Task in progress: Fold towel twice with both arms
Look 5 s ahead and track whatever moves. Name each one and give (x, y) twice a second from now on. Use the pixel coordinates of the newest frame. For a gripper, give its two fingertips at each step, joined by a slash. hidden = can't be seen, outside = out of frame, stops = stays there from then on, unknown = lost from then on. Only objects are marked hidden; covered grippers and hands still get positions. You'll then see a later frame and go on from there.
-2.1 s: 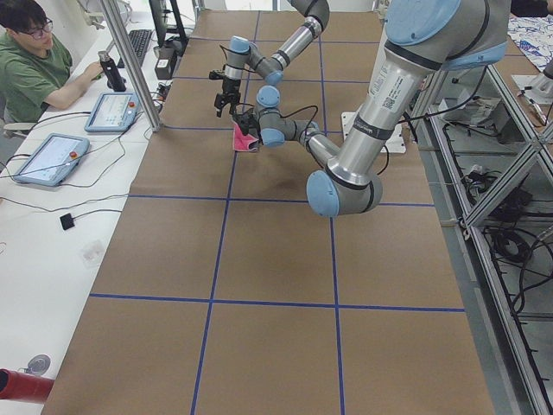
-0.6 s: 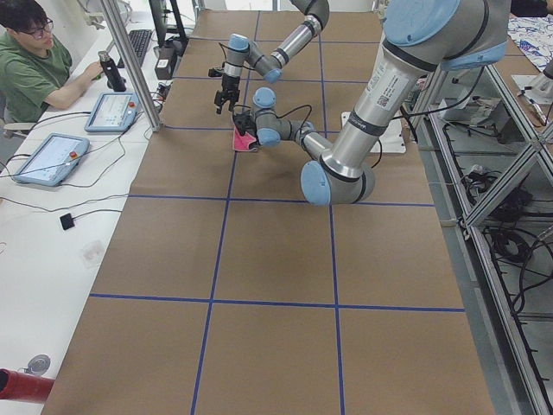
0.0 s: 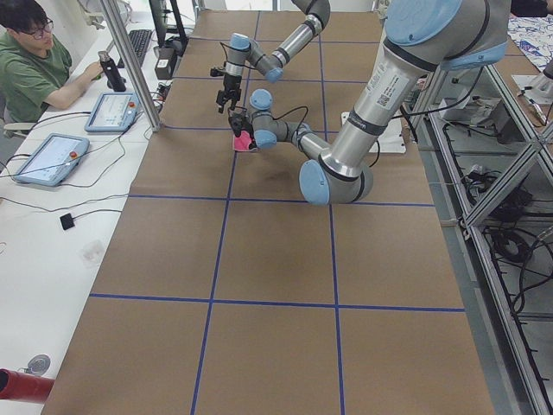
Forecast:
robot's left gripper: (252, 143)/(244, 126) (249, 143)/(241, 126) (244, 142)/(236, 126) (235, 143)/(227, 126) (225, 141)/(217, 124) (215, 139)/(207, 121) (213, 140)/(205, 122) stops
robot's right gripper: (220, 112)/(231, 109) (221, 110)/(231, 107) (220, 109)/(231, 106) (220, 107)/(230, 104) (225, 105)/(235, 102) (240, 112)/(249, 108) (245, 110)/(254, 106) (249, 114)/(257, 109) (248, 114)/(256, 109) (247, 115)/(255, 110) (249, 117)/(252, 114)

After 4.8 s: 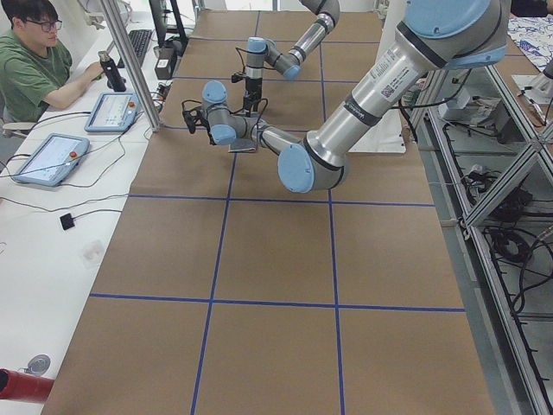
pink and grey towel: (244, 136) (244, 132) (244, 128) (243, 118) (245, 112) (255, 112) (263, 116) (271, 121) (279, 127) stops
robot's left gripper: (211, 142)/(204, 124) (211, 142)/(203, 124) (210, 142)/(202, 124) (208, 142)/(201, 124) (206, 145)/(198, 126) (205, 146)/(197, 128) (204, 147)/(197, 128) (203, 147)/(196, 128) (203, 147)/(196, 128) (210, 143)/(203, 124) (233, 125)/(222, 106)
robot's right gripper: (247, 116)/(254, 112) (249, 116)/(251, 115) (243, 107)/(243, 107) (237, 95)/(237, 95) (251, 89)/(251, 89) (273, 97)/(273, 97) (289, 110)/(289, 110) (293, 115)/(293, 115) (290, 117)/(292, 116) (279, 105)/(288, 102) (257, 83)/(267, 81)

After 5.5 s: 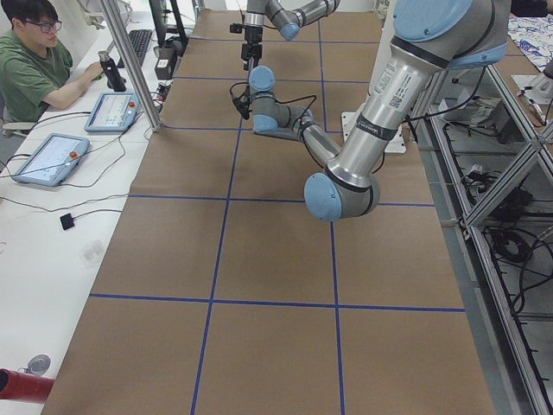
robot's left gripper: (271, 116)/(258, 99) (297, 129)/(286, 113) (307, 138)/(295, 123) (309, 141)/(298, 127) (308, 141)/(299, 130) (307, 140)/(300, 130) (305, 136)/(301, 130) (304, 134)/(301, 130) (301, 127)/(301, 126) (294, 118)/(293, 117) (281, 116)/(281, 116)

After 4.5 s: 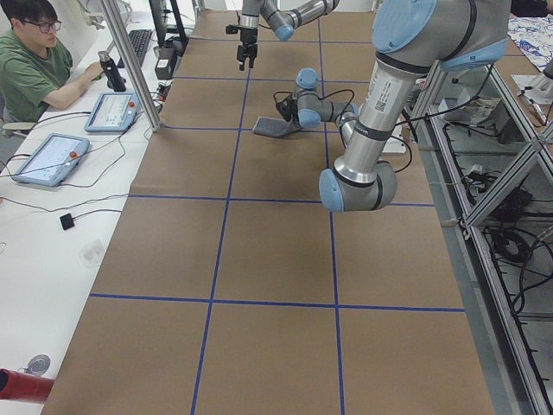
pink and grey towel: (276, 127) (273, 126) (270, 126) (269, 125) (268, 125) stops
robot's left gripper: (294, 118)/(294, 118) (281, 116)/(281, 116) (273, 112)/(272, 112) (265, 114)/(265, 114) (260, 113)/(260, 113) (258, 116)/(258, 116) (258, 118)/(257, 118) (257, 120)/(257, 120) (255, 121)/(252, 118) (257, 123)/(243, 111) (245, 120)/(230, 107)

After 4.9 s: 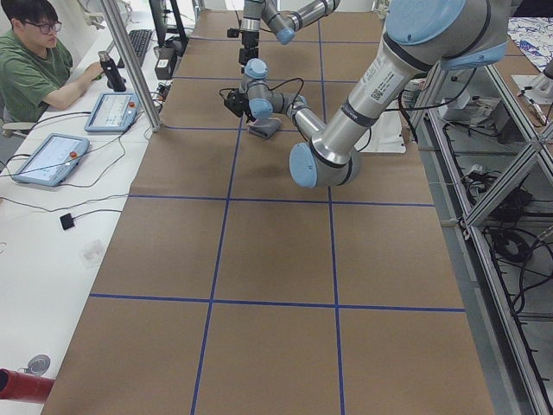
robot's left gripper: (247, 120)/(232, 107) (242, 125)/(228, 110) (241, 129)/(228, 114) (240, 133)/(227, 118) (238, 135)/(225, 120) stops
robot's right gripper: (243, 73)/(251, 71) (249, 83)/(255, 81) (255, 98)/(255, 95) (253, 107)/(250, 102) (253, 113)/(250, 109) (256, 116)/(253, 113) (258, 119)/(256, 116) stops

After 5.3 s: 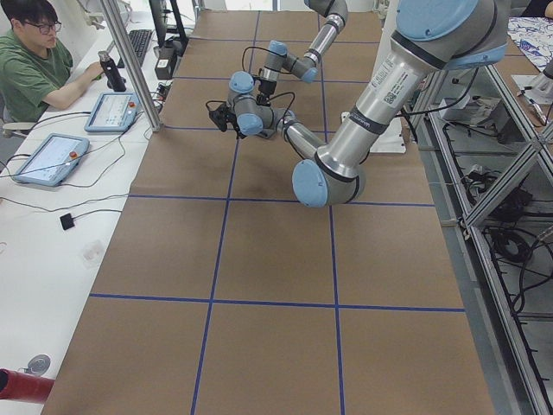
robot's left gripper: (237, 137)/(224, 122) (237, 137)/(224, 122) (238, 137)/(224, 122) (238, 137)/(224, 122) (237, 137)/(224, 122) (233, 137)/(220, 121) (214, 152)/(206, 133) (181, 199)/(185, 176) (162, 254)/(179, 229) (187, 308)/(206, 280) (206, 323)/(222, 294)
robot's right gripper: (259, 119)/(257, 117) (259, 119)/(258, 118) (256, 117)/(256, 117) (254, 115)/(254, 115) (252, 115)/(250, 112) (249, 110)/(246, 105) (236, 92)/(234, 86) (228, 64)/(227, 56) (239, 39)/(234, 30) (248, 29)/(245, 20) (253, 9)/(254, 1)

